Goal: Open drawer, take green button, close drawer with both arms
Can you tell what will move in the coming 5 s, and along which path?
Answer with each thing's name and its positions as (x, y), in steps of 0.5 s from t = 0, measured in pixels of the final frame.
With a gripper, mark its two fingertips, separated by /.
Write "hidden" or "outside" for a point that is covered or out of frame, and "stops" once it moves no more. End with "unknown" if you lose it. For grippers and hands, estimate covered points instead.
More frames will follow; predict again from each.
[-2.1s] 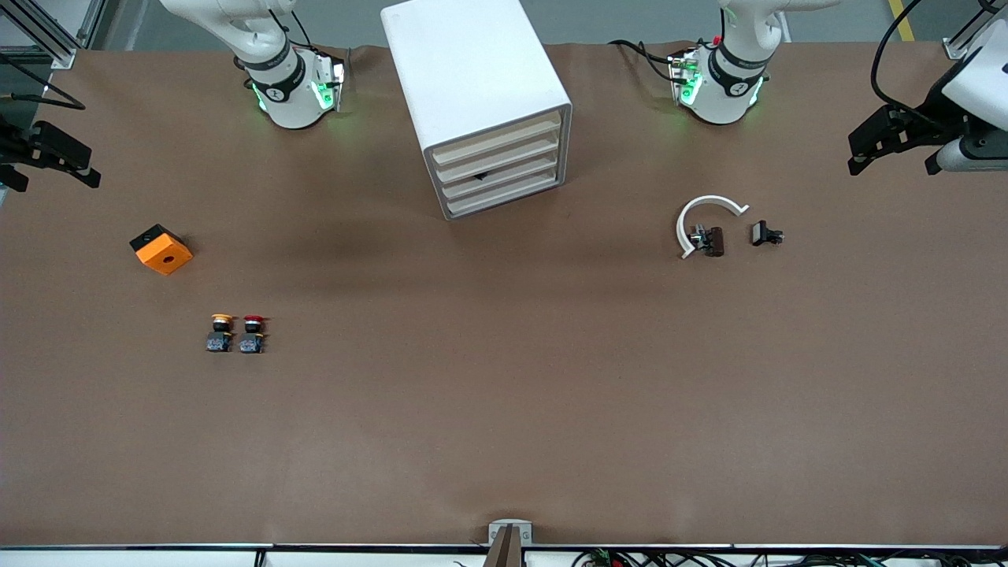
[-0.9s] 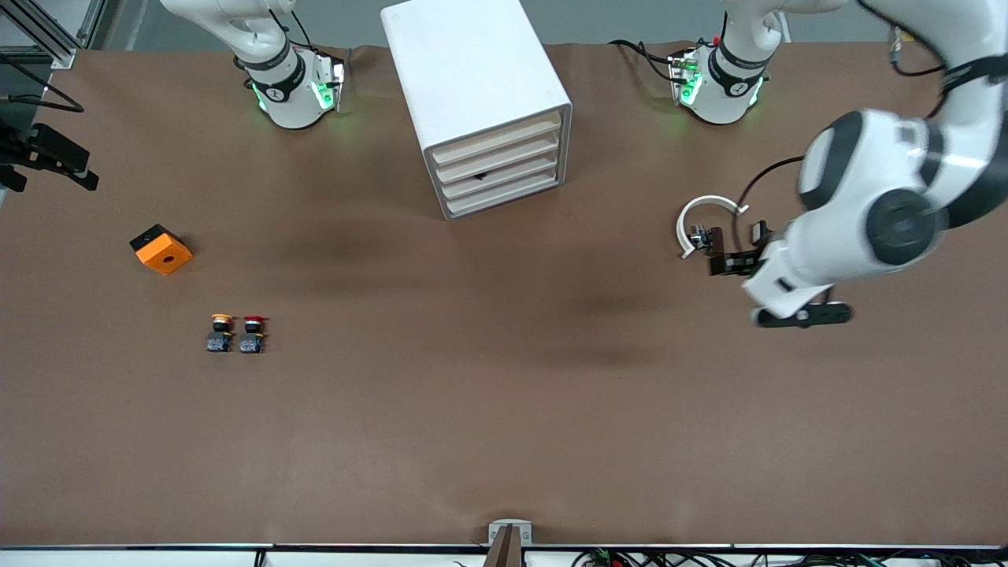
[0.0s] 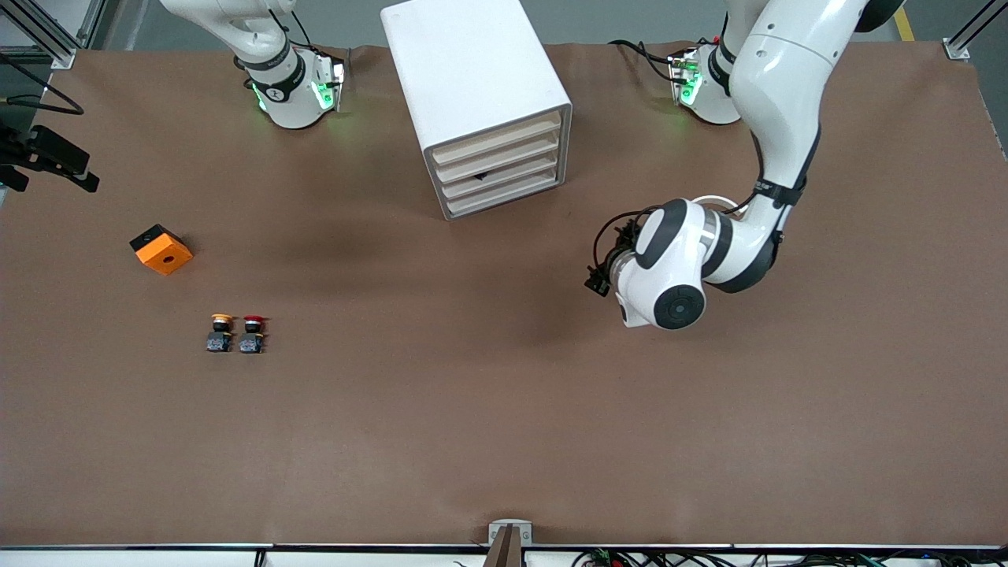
white drawer: (490, 159) (490, 159) (490, 159) (490, 159) (490, 159) (490, 159) (493, 167) (504, 188) (509, 201) stops
green push button: (482, 172) (482, 172) (482, 172) (482, 172) (482, 172) (482, 172) (486, 178) (500, 204) (505, 219) stops
robot's left gripper: (593, 267)/(618, 232) (540, 240)/(551, 201) (530, 231)/(534, 195) (519, 213)/(517, 180) (519, 190)/(516, 162) (514, 170)/(514, 165) (518, 181)/(517, 177) (529, 214)/(528, 210) (532, 245)/(529, 232) (539, 279)/(534, 242) (596, 317)/(598, 272)
robot's right gripper: (29, 186)/(95, 187) (30, 186)/(95, 187) (31, 185)/(95, 188) (31, 186)/(94, 189) (30, 186)/(94, 190) (26, 185)/(91, 190) (44, 205)/(106, 209) (77, 233)/(136, 237) (94, 242)/(151, 250) (264, 223)/(314, 243) (391, 210)/(436, 234)

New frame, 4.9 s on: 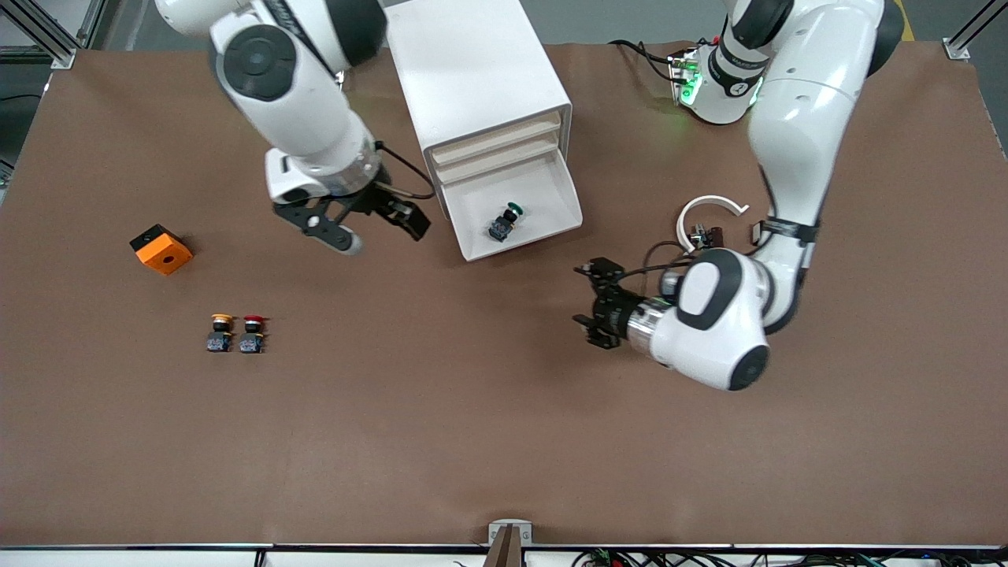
robot's left gripper: (576, 314)/(577, 269) (657, 326)/(668, 279) (728, 345)/(744, 295) (757, 326)/(798, 290) (708, 308)/(755, 287) (652, 288)/(697, 275) (642, 283)/(686, 271) (638, 280)/(682, 269) (628, 277)/(671, 265) (584, 283)/(624, 274) (539, 287)/(576, 276)
robot's right gripper: (373, 210)/(418, 234) (441, 229)/(482, 252) (472, 228)/(511, 247) (477, 227)/(515, 245) (477, 224)/(514, 243) (478, 222)/(515, 241) (480, 220)/(516, 238) (488, 227)/(512, 239) (492, 231)/(508, 239) (465, 252)/(483, 260) (354, 290)/(375, 295)

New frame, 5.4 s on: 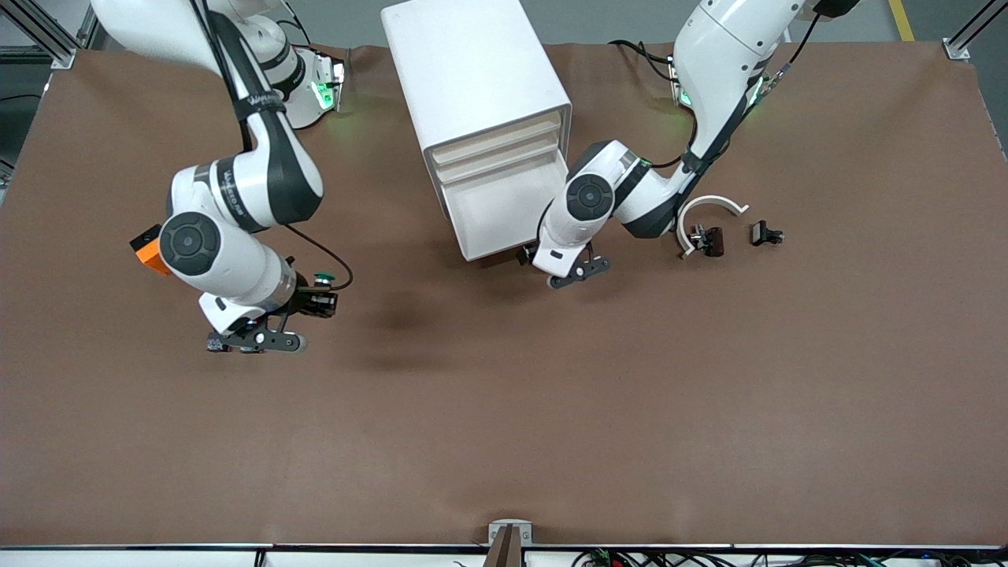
white drawer: (510, 203) (494, 169) (490, 159) stops
green push button: (320, 294) (282, 323) (291, 329) (287, 332) stops
robot's left gripper: (529, 259)/(565, 245) (510, 218)/(546, 204) (493, 191)/(529, 178) (492, 197)/(528, 182) (544, 270)/(581, 247) (645, 329)/(691, 309) (802, 329)/(859, 315) (854, 277)/(925, 264) (884, 258)/(956, 251) (885, 222)/(958, 220) (880, 200)/(954, 198)
robot's right gripper: (308, 310)/(328, 312) (269, 338)/(288, 338) (281, 342)/(299, 342) (276, 344)/(294, 345) (277, 345)/(295, 346) (277, 347)/(294, 347) (271, 348)/(289, 348) (261, 348)/(293, 349) (245, 349)/(287, 348) (195, 312)/(244, 310) (118, 294)/(180, 291)

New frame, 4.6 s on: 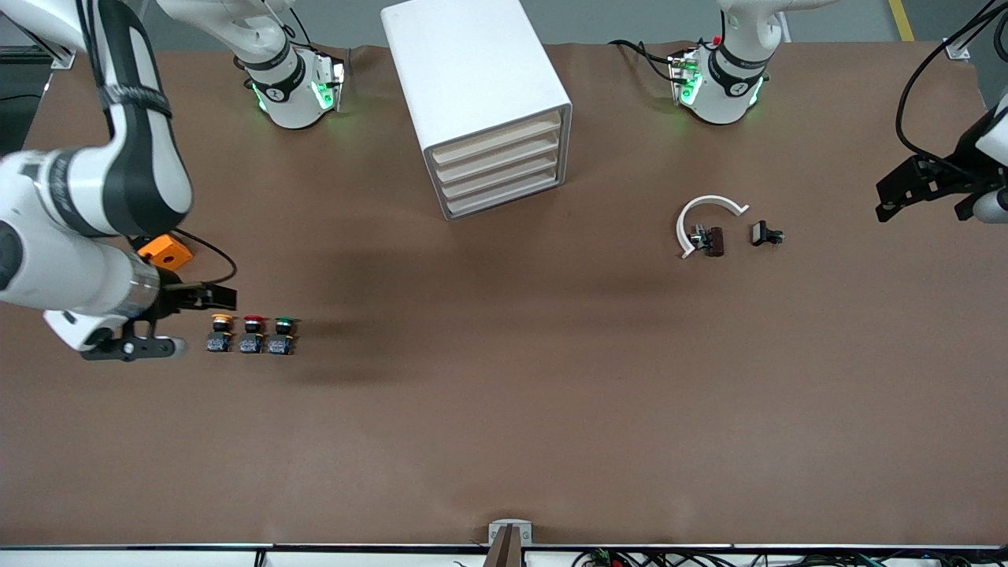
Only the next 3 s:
robot's left gripper: (881, 216)/(954, 214) (880, 199)/(954, 197) (867, 200)/(939, 199) (849, 198)/(919, 199) (851, 191)/(921, 192) (869, 183)/(941, 181) (866, 182)/(937, 182)
robot's right gripper: (177, 306)/(229, 303) (106, 294)/(169, 292) (67, 258)/(132, 258) (8, 206)/(71, 204) (7, 183)/(72, 180) (33, 168)/(99, 167) (18, 166)/(84, 165)

